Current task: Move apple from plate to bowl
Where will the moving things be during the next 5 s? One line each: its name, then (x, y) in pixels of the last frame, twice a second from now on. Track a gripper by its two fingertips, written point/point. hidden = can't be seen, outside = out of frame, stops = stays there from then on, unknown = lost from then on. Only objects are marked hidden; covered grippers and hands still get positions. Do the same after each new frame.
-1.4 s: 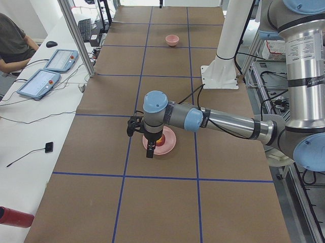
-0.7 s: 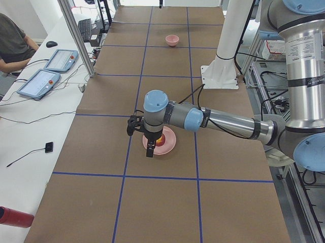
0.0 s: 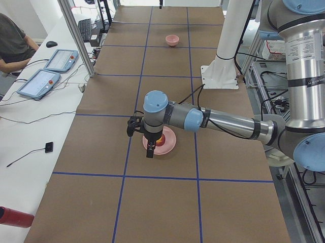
small pink bowl: (172, 41) (172, 41) (172, 41) (172, 41) (172, 41) (172, 41) (170, 40) (168, 40) (159, 49) (148, 59) (137, 69)
robot's right gripper: (160, 10)/(160, 6) (163, 15)/(163, 12) (164, 26)/(164, 23) (167, 35)/(166, 31) (169, 38)/(169, 34) (171, 39)/(170, 35) (172, 40)/(172, 39) (169, 39)/(169, 39) (151, 49)/(151, 49) (138, 59)/(138, 59) (139, 67)/(139, 67)

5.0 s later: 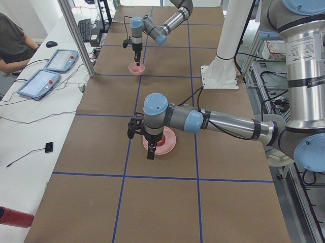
red-yellow apple: (159, 139) (159, 139) (159, 139) (159, 139) (159, 139) (159, 139) (159, 139) (159, 139) (159, 139) (158, 132) (156, 117)
robot's left gripper: (151, 157)/(154, 141) (151, 158)/(153, 141) (150, 153)/(152, 137) (154, 140)/(155, 126) (155, 141)/(157, 128) (155, 140)/(157, 128) (156, 141)/(157, 128) (156, 143)/(158, 130) (157, 144)/(159, 131) (158, 146)/(159, 134) (158, 142)/(159, 132)
robot's right gripper: (139, 67)/(139, 67) (140, 68)/(141, 66) (138, 57)/(140, 53) (148, 32)/(150, 29) (162, 23)/(162, 19) (166, 23)/(167, 18) (168, 24)/(168, 20) (169, 24)/(169, 21) (169, 26)/(169, 22) stops

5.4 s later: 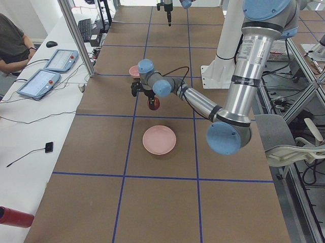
red-yellow apple: (154, 103) (149, 77) (144, 66) (139, 66) (137, 68) stops
robot's left gripper: (154, 111)/(154, 101) (150, 77)/(149, 69) (142, 67)/(141, 60) (139, 69)/(138, 62) (137, 72)/(136, 65) (137, 72)/(137, 64) (138, 69)/(138, 61) (144, 88)/(145, 78) (143, 123)/(149, 112) (137, 148)/(145, 135) (136, 150)/(144, 136)
robot's right gripper: (170, 27)/(169, 23) (171, 28)/(170, 24) (171, 29)/(170, 24) (171, 29)/(170, 24) (171, 29)/(170, 25) (171, 29)/(170, 25) (171, 29)/(170, 25) (170, 28)/(169, 24) (168, 26)/(168, 21) (168, 21)/(168, 17) (169, 16)/(168, 12)

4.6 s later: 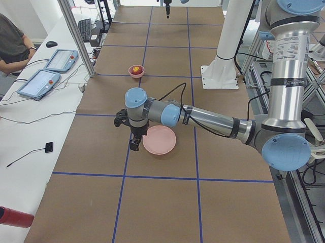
robot's left gripper: (137, 149)/(145, 135) (136, 150)/(144, 136) (137, 152)/(144, 138) (136, 155)/(144, 140) (136, 155)/(143, 140) (136, 156)/(143, 141) (136, 156)/(143, 141) (139, 159)/(146, 144) (139, 160)/(146, 145) (139, 160)/(145, 144) (138, 157)/(145, 141)
robot's right gripper: (168, 20)/(168, 16) (168, 16)/(167, 12) (167, 13)/(166, 9) (167, 12)/(167, 8) (167, 11)/(166, 7) (166, 11)/(166, 7) (166, 12)/(166, 8) (166, 12)/(166, 8) (165, 10)/(165, 5) stops

